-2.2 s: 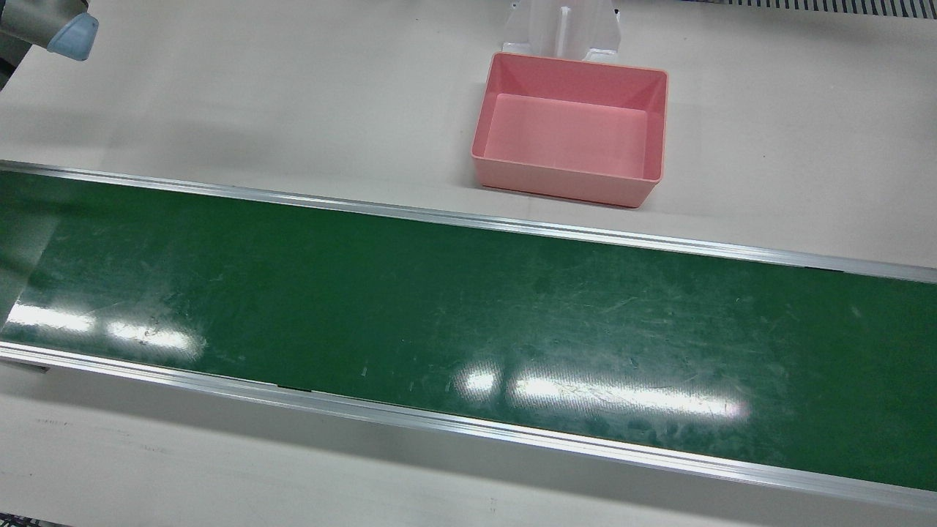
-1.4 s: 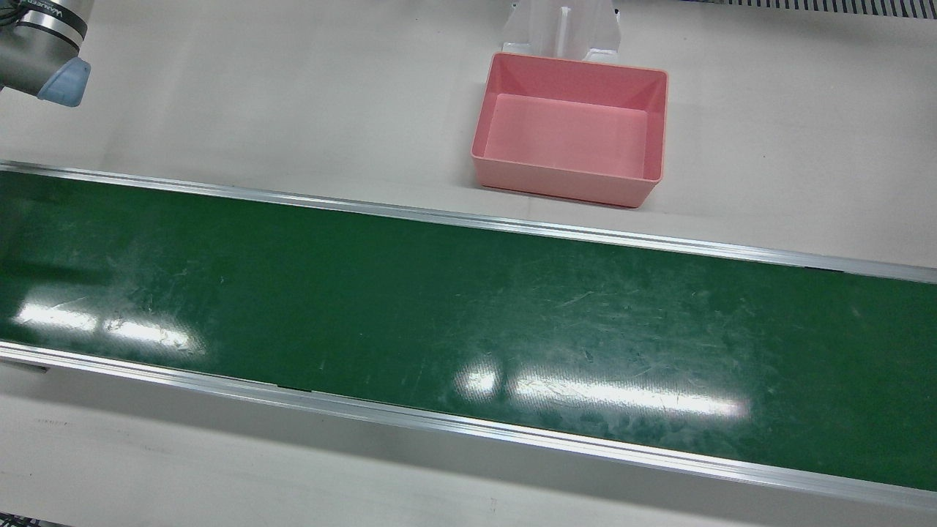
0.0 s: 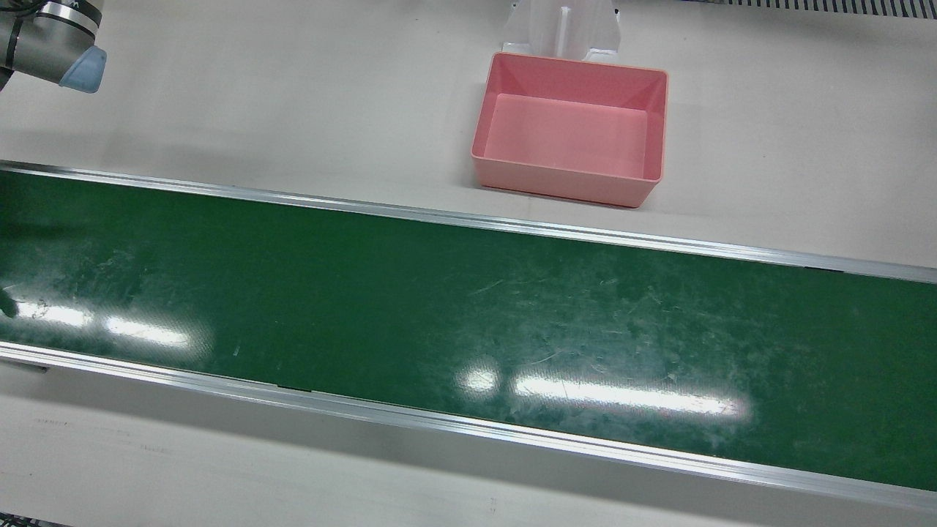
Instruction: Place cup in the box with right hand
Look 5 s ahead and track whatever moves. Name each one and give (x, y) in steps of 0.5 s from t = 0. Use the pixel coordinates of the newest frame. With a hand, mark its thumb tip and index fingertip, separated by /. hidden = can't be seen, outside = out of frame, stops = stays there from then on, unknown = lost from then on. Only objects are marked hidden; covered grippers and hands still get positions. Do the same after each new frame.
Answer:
blue plastic cup: hidden hidden hidden hidden hidden hidden hidden hidden (936, 411) (918, 406) (899, 402)

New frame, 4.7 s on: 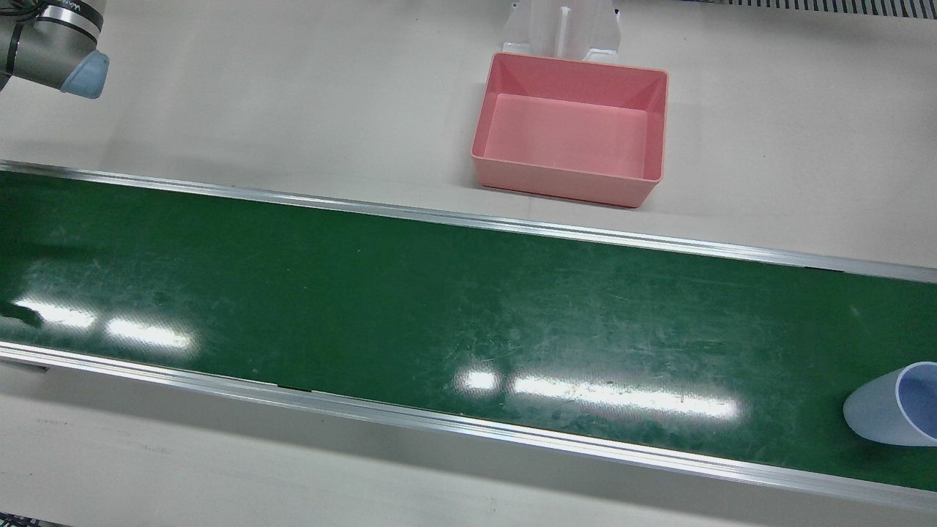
blue plastic cup: (912, 404) (892, 400) (869, 396) (826, 390) (783, 384) (744, 379) (712, 374) (680, 369) (648, 364) (615, 359) (583, 354)
five-fingered robot hand: outside outside outside outside outside outside outside (138, 224)/(98, 333) (199, 238)/(156, 347) (259, 253)/(213, 361) (304, 263)/(257, 370)

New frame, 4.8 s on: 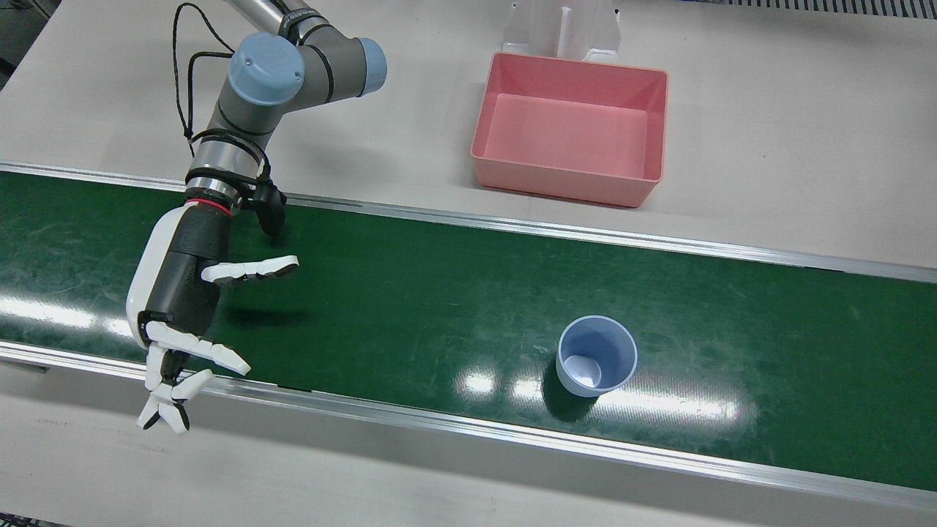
blue plastic cup: (596, 356) (563, 351) (531, 347) (497, 342) (458, 337) (424, 332) (396, 328) (369, 325) (348, 323) (341, 322) (334, 321)
five-fingered robot hand: (296, 262)/(247, 369) (317, 265)/(271, 372) (337, 267)/(294, 375) (356, 269)/(315, 378) (359, 269)/(319, 378) (361, 273)/(322, 377) (364, 280)/(325, 377) (365, 283)/(326, 376) (363, 277)/(325, 373) (364, 280)/(319, 363) (365, 282)/(314, 354)

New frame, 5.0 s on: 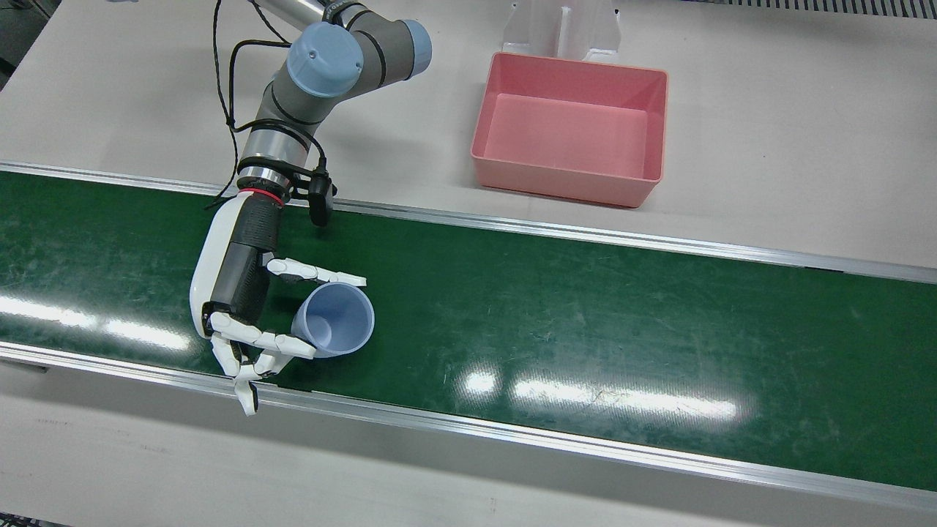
blue plastic cup: (334, 321) (320, 284) (370, 186) (463, 58) (493, 61) (522, 65) (553, 74) (586, 102) (610, 121) stops
five-fingered robot hand: (365, 283)/(313, 353) (338, 237)/(299, 303) (379, 136)/(361, 187) (466, 10)/(471, 39) (495, 18)/(504, 50) (524, 26)/(537, 61) (544, 30)/(559, 68) (537, 19)/(547, 67) (531, 12)/(539, 66) outside outside

